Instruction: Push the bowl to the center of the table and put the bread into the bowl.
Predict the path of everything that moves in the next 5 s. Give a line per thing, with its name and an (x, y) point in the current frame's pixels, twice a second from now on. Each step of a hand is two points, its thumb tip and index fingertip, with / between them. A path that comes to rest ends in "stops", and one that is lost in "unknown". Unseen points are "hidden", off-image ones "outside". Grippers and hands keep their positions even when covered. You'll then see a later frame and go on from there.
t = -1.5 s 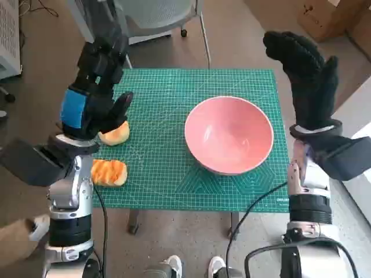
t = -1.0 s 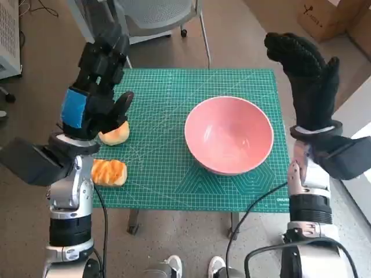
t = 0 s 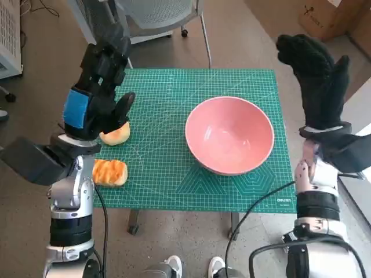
pink bowl: (229, 136) (229, 136) (229, 136) (229, 136) (229, 136) (216, 141) (202, 144) (187, 146) (181, 147) stops
left robot hand: (132, 94)/(118, 25) (131, 95)/(117, 26) (130, 96)/(117, 28) (127, 98)/(114, 30) (125, 100)/(111, 33) (123, 100)/(107, 35) (121, 104)/(104, 40) (117, 107)/(99, 43) (110, 109)/(90, 45) (102, 112)/(79, 48) (91, 114)/(65, 46)
right robot hand: (345, 58)/(281, 39) (336, 66)/(288, 54) (328, 74)/(296, 69) (312, 86)/(286, 86) (293, 91)/(269, 92) (274, 93)/(250, 94) (258, 88)/(234, 90) (241, 84)/(218, 87) (249, 72)/(218, 73) (273, 53)/(230, 50) (310, 32)/(247, 19)

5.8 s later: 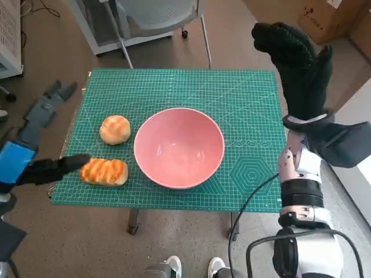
long ridged bread: (103, 172) (103, 172) (103, 172) (103, 172) (103, 172) (103, 172) (104, 172) (108, 176) (104, 155) (114, 125) (145, 118)
left robot hand: (88, 158)/(75, 85) (99, 182)/(103, 116) (100, 191)/(113, 129) (100, 192)/(112, 134) (103, 190)/(111, 142) (107, 188)/(112, 152) (106, 185)/(112, 156) (107, 190)/(118, 162) (96, 170)/(113, 138) (105, 141)/(123, 106) (133, 132)/(155, 99)
right robot hand: (328, 49)/(257, 27) (323, 48)/(253, 30) (322, 48)/(252, 31) (325, 47)/(254, 30) (327, 49)/(256, 31) (328, 53)/(258, 35) (329, 53)/(259, 35) (331, 54)/(260, 35) (329, 54)/(258, 37) stops

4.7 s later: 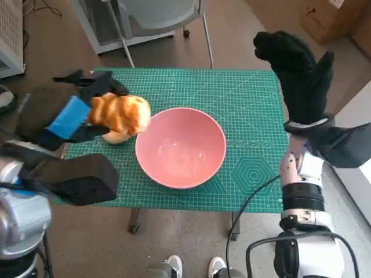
long ridged bread: (118, 114) (163, 120) (173, 126) (174, 153) (175, 160) stops
left robot hand: (108, 130)/(126, 93) (150, 133)/(173, 103) (162, 137)/(186, 108) (160, 141)/(185, 95) (142, 140)/(162, 85) (104, 135)/(109, 73) (96, 140)/(102, 85) (103, 144)/(110, 94) (111, 142)/(119, 96) (112, 144)/(125, 100) (115, 144)/(127, 110)
right robot hand: (329, 54)/(259, 37) (328, 56)/(257, 39) (342, 58)/(271, 40) (344, 60)/(273, 40) (342, 61)/(272, 42) (340, 63)/(271, 44) (336, 62)/(269, 45) (335, 61)/(267, 44) (336, 61)/(268, 44) (341, 60)/(272, 43) (345, 60)/(276, 42)

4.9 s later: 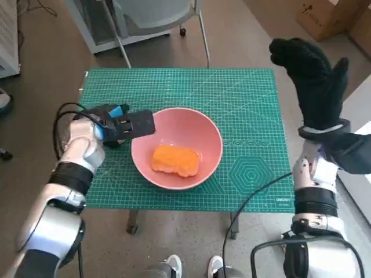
round bread bun: (114, 130) hidden (115, 126) (111, 118) (112, 100) (129, 93) (155, 108) (172, 120) (176, 131) (183, 137) (187, 138)
left robot hand: (115, 144)/(128, 108) (115, 143)/(126, 116) (114, 140)/(126, 115) (108, 131)/(123, 108) (107, 114)/(124, 89) (119, 109)/(142, 78) (144, 121)/(170, 94) (160, 132)/(189, 104) (163, 139)/(191, 98) (170, 138)/(188, 84) (157, 114)/(144, 48)

